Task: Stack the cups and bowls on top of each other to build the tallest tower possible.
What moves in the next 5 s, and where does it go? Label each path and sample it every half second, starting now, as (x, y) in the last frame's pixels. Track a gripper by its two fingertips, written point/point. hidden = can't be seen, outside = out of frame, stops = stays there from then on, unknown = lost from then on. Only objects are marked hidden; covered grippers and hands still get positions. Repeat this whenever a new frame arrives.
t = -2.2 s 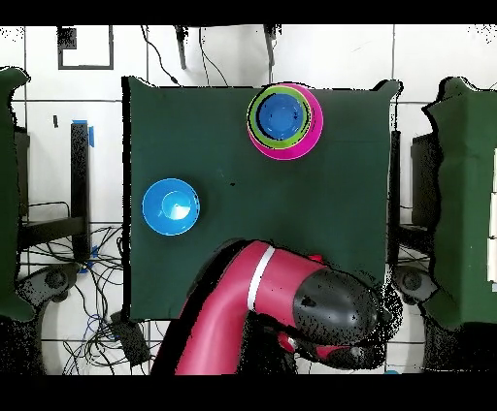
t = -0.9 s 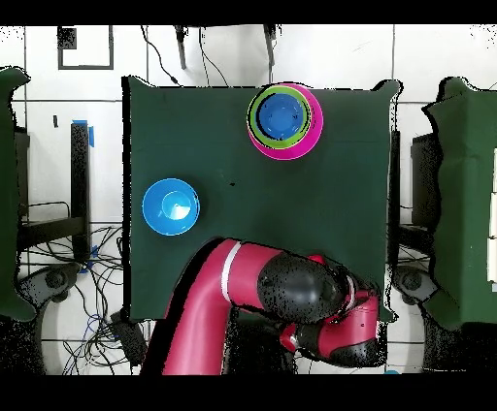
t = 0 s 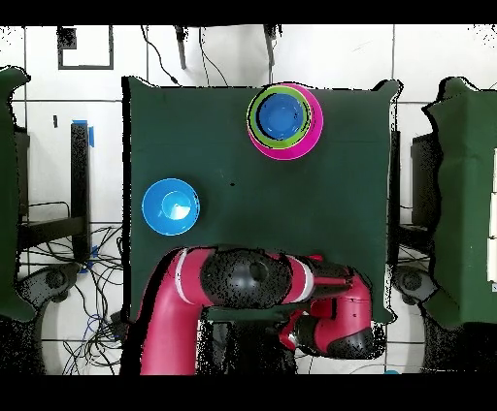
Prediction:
gripper: (267, 328)/(274, 317) (269, 329)/(276, 318) (273, 331)/(280, 320) (277, 332)/(284, 321) (281, 334)/(288, 323) stops

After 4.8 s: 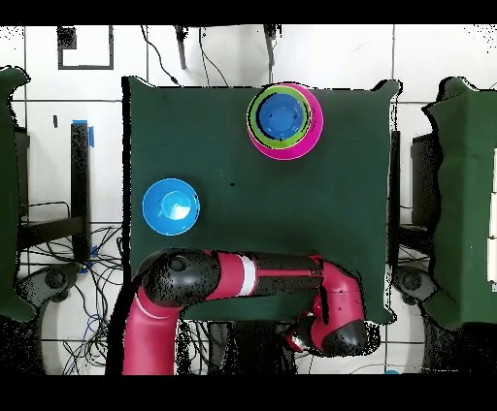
gripper: (281, 333)/(288, 322) (281, 333)/(289, 322) (281, 332)/(289, 322) (281, 331)/(289, 321) (280, 330)/(289, 320) (283, 329)/(292, 319) (282, 328)/(292, 319) (281, 327)/(293, 320) (281, 327)/(293, 322) (286, 324)/(298, 321) (287, 320)/(299, 317)

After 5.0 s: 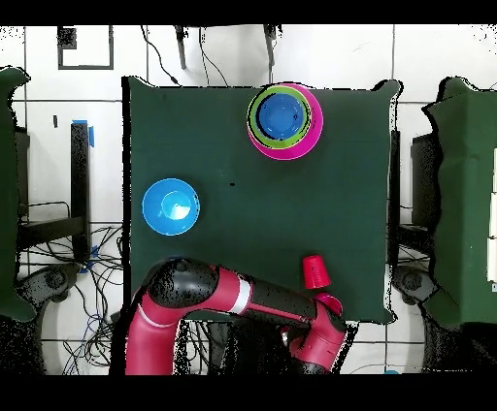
gripper: (287, 320)/(299, 317) (289, 320)/(300, 317) (289, 321)/(300, 317) (288, 326)/(300, 322) (288, 339)/(300, 334) (286, 347)/(298, 341) (283, 345)/(295, 338) (288, 320)/(300, 314) (287, 296)/(300, 291) (286, 273)/(298, 268) (285, 264)/(297, 259)

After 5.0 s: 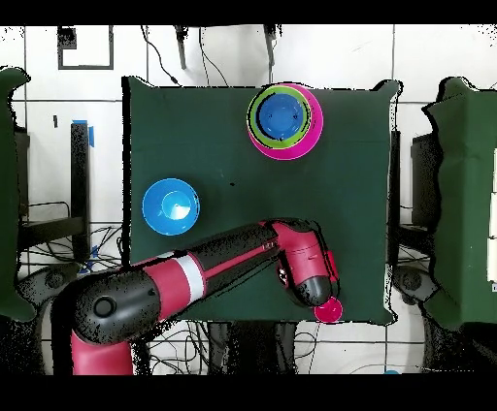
gripper: (285, 264)/(297, 259) (282, 262)/(294, 257) (281, 271)/(295, 268) (281, 280)/(296, 278) (286, 280)/(300, 280) (291, 291)/(305, 291) (296, 301)/(310, 301) (301, 309)/(315, 309) (302, 307)/(315, 305) (300, 295)/(313, 293) (300, 284)/(314, 281)

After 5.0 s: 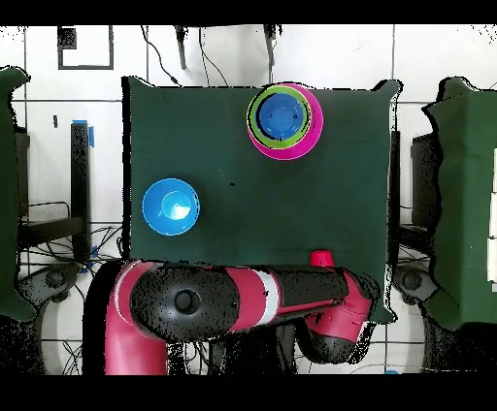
red cup: (323, 267) (323, 260) (323, 251) (324, 242) (324, 236) (325, 230) (327, 228) (336, 234) (348, 238) (332, 221) (328, 211)
gripper: (301, 283)/(314, 280) (301, 276)/(315, 273) (301, 267)/(315, 264) (299, 257)/(313, 253) (296, 247)/(310, 244) (295, 229)/(309, 227) (297, 229)/(311, 228) (320, 247)/(334, 247) (337, 248)/(344, 249) (318, 223)/(318, 223) (318, 223)/(319, 223)

